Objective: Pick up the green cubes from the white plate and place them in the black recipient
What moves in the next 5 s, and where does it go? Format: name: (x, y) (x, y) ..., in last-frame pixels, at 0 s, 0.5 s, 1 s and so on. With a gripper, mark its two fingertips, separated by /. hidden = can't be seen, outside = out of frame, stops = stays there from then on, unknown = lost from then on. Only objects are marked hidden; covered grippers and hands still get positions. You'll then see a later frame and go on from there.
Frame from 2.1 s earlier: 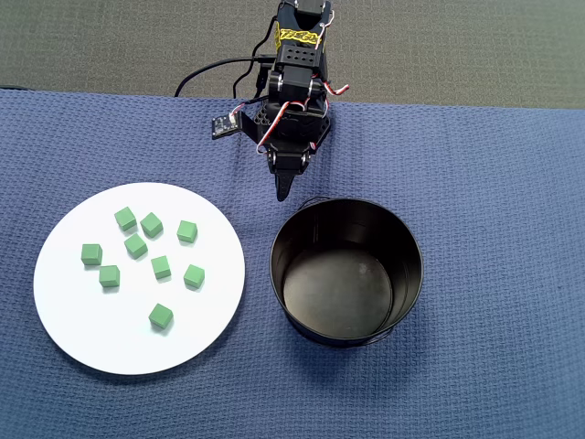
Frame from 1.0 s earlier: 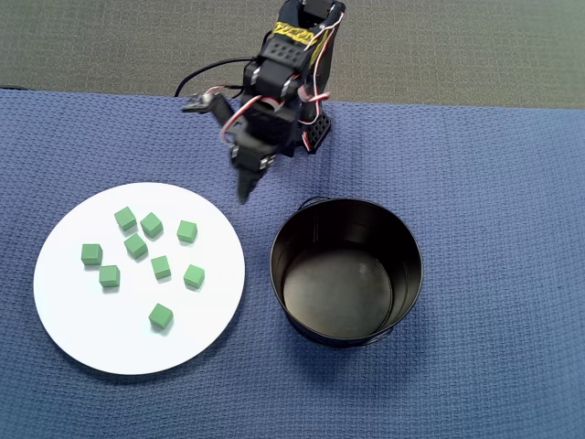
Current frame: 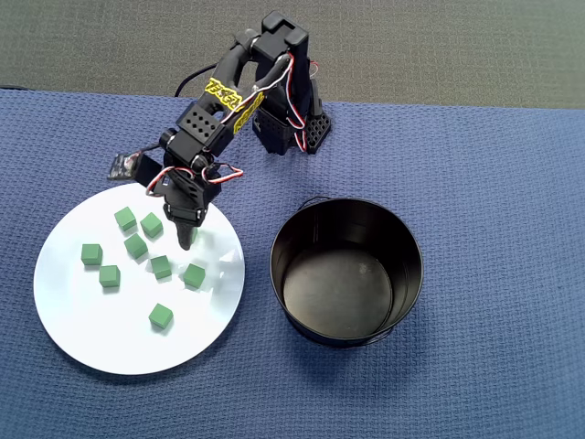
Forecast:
green cube: (187, 231) hidden hidden hidden (226, 180) (292, 235) (326, 266) (330, 271) stops
gripper: (196, 222)/(191, 241) (196, 227)/(193, 246) (192, 229)/(192, 232) (190, 224)/(190, 227) (216, 183)/(215, 186) (305, 241)/(306, 244) (338, 242)/(348, 266) (224, 210)/(218, 234) (174, 227)/(165, 249) (183, 233)/(174, 253) (185, 252)/(176, 273)

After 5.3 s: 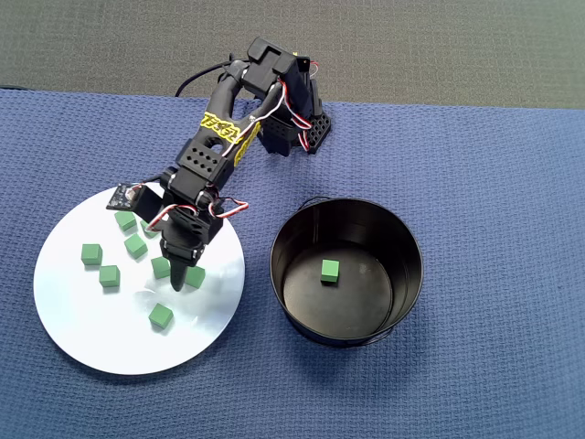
green cube: (194, 276) (196, 274) (198, 272) (201, 271) (201, 271) (201, 272) (223, 248) (245, 224) (267, 200) (331, 246) (341, 333)
gripper: (194, 260)/(184, 281) (197, 264)/(191, 276) (197, 265)/(193, 274) (197, 265)/(195, 268) (197, 265)/(192, 278) (205, 265)/(201, 277) (205, 265)/(204, 268) (200, 230)/(199, 233) (267, 205)/(267, 207) (331, 249)/(332, 252) (296, 239)/(300, 258)

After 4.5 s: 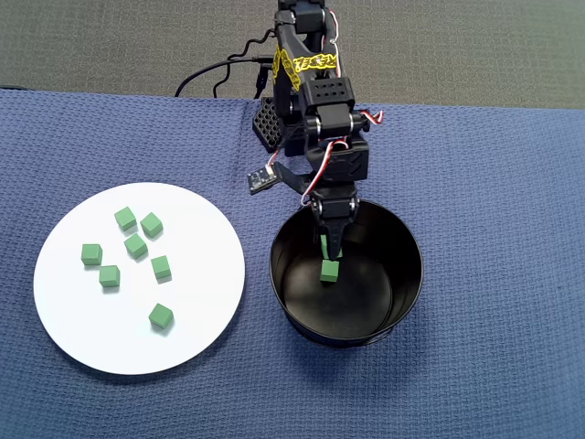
green cube: (331, 246) (341, 333) stops
green cube: (161, 267) (161, 267) (161, 267) (161, 267) (161, 267) (161, 267) (161, 267) (160, 265) (159, 261) (165, 225) (229, 217)
gripper: (331, 249)/(332, 252) (296, 239)/(300, 258) (190, 225)/(188, 245) (178, 234)/(172, 251) (170, 243)/(169, 264) (164, 255)/(174, 273) (159, 259)/(167, 274) (157, 262)/(161, 271) (158, 262)/(159, 264) (163, 234)/(163, 236) (233, 193)/(233, 195)

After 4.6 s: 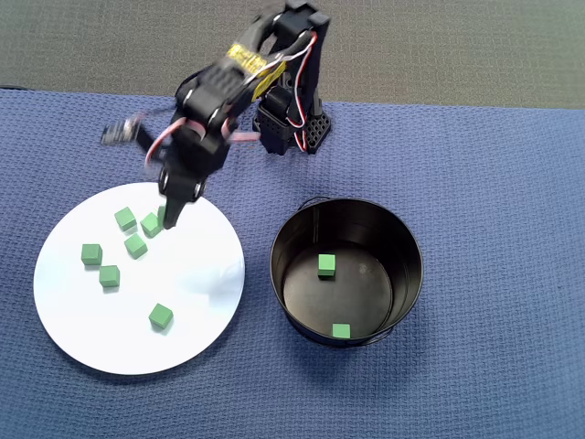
green cube: (166, 216) (245, 218) (323, 219) (320, 305) (318, 322) stops
gripper: (168, 219)/(167, 221) (256, 196)/(256, 198) (325, 225)/(326, 226) (333, 244)/(342, 261) (261, 216)/(262, 233) (178, 231)/(181, 255) (149, 230)/(163, 252) (147, 223)/(160, 245) (142, 213)/(155, 234) (139, 213)/(153, 233) (139, 218)/(150, 234)

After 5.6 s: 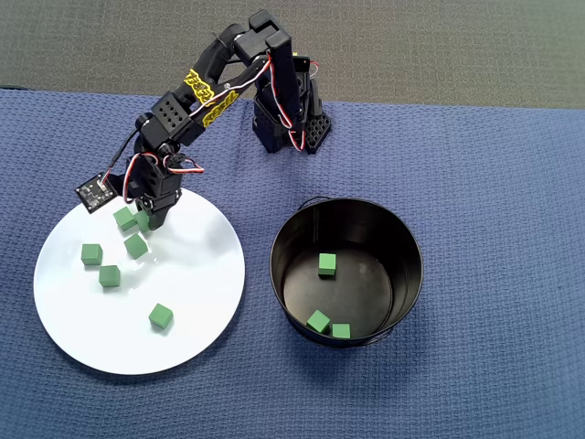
green cube: (145, 220) (138, 212) (194, 205) (285, 229) (327, 262) (332, 280) stops
green cube: (135, 246) (135, 246) (135, 246) (135, 246) (135, 246) (135, 246) (135, 246) (135, 246) (135, 246) (134, 244) (126, 237)
gripper: (142, 220)/(144, 222) (137, 212)/(138, 215) (184, 200)/(185, 202) (314, 226)/(315, 228) (328, 250)/(341, 274) (203, 228)/(203, 247) (138, 227)/(147, 247) (134, 225)/(150, 243) (126, 232)/(141, 249) (119, 238)/(131, 252) (117, 237)/(121, 241)

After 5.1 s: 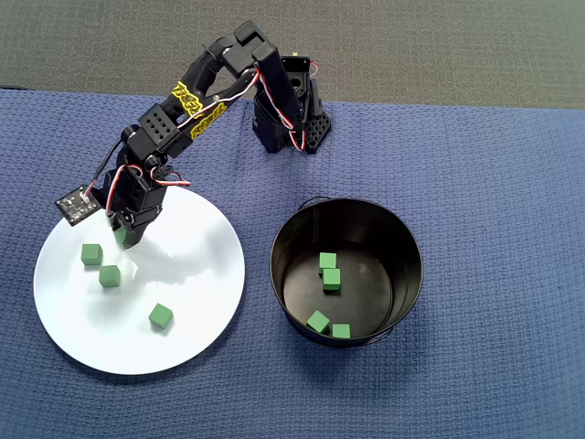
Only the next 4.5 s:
green cube: (124, 235) (129, 212) (188, 191) (244, 217) (300, 243) (356, 269) stops
gripper: (116, 238)/(117, 240) (122, 218)/(124, 221) (181, 189)/(181, 192) (312, 223)/(313, 226) (331, 244)/(341, 257) (193, 229)/(185, 242) (170, 269)/(163, 286) (110, 283)/(126, 301) (121, 300)/(142, 318) (133, 312)/(155, 327)

